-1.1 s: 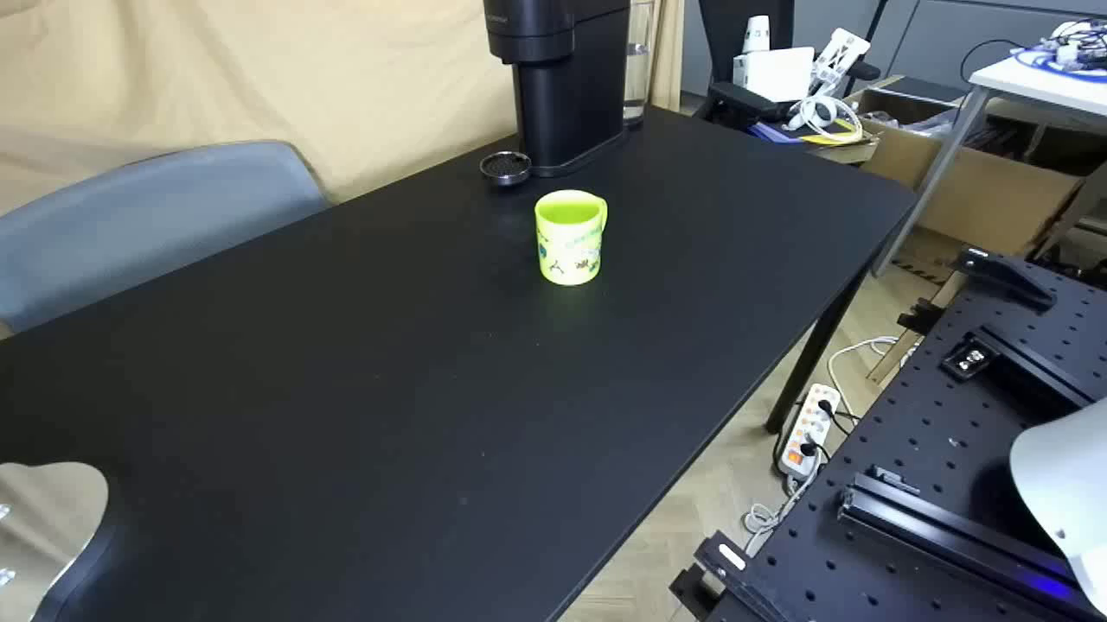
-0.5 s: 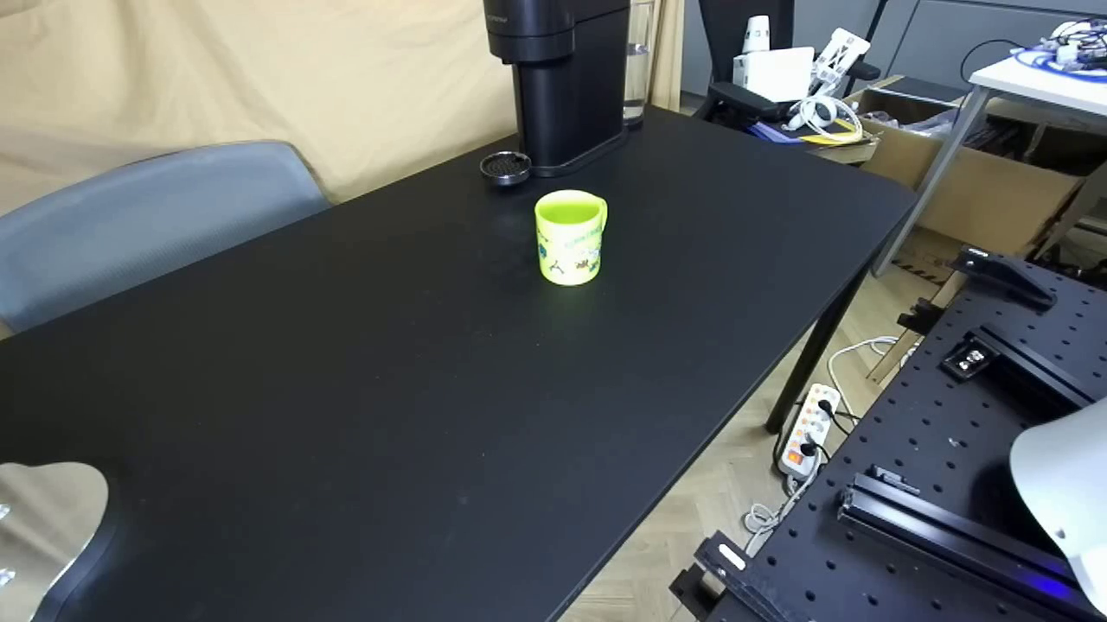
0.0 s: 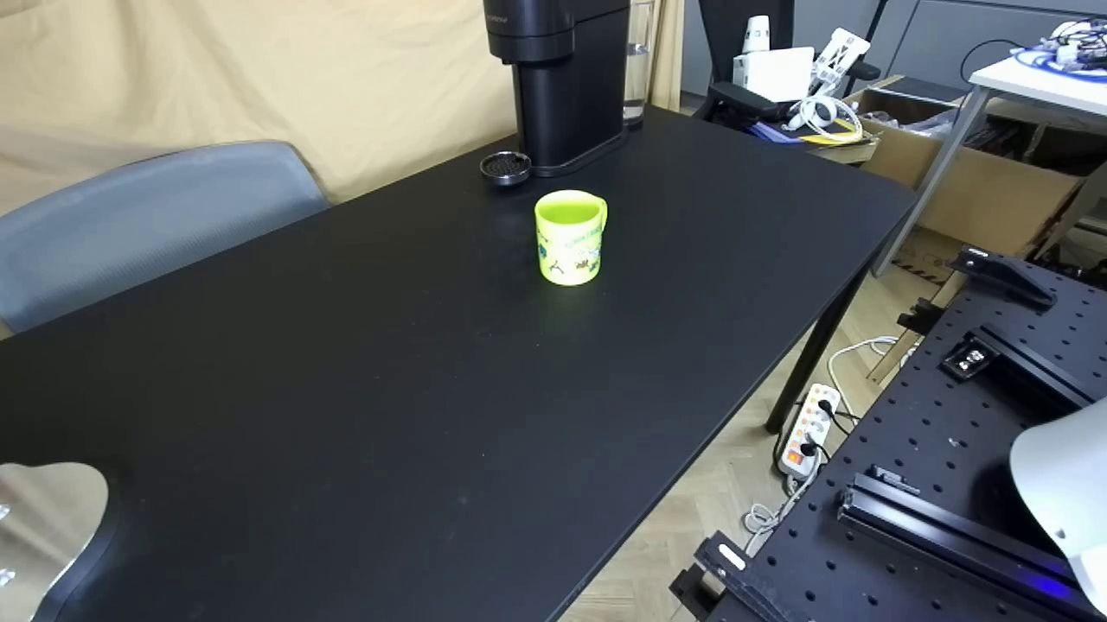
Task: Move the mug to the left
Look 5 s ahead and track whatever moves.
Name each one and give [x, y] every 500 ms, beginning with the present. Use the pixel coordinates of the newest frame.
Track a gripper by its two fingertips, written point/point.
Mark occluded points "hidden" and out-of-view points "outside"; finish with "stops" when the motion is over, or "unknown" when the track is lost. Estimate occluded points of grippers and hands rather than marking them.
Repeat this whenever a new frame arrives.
lime green patterned mug: [571, 237] [571, 237] [571, 237] [571, 237] [571, 237] [571, 237] [570, 234] [570, 232] [565, 231] [536, 237] [510, 251]
black robot gripper: outside [649, 22]/[690, 0] [629, 49]/[674, 26] [590, 115]/[637, 90] [574, 184]/[621, 154] [581, 193]/[627, 162] [578, 195]/[610, 172] [574, 196]/[591, 182] [567, 198]/[571, 191] [541, 202]/[546, 195] [518, 212]/[523, 205]

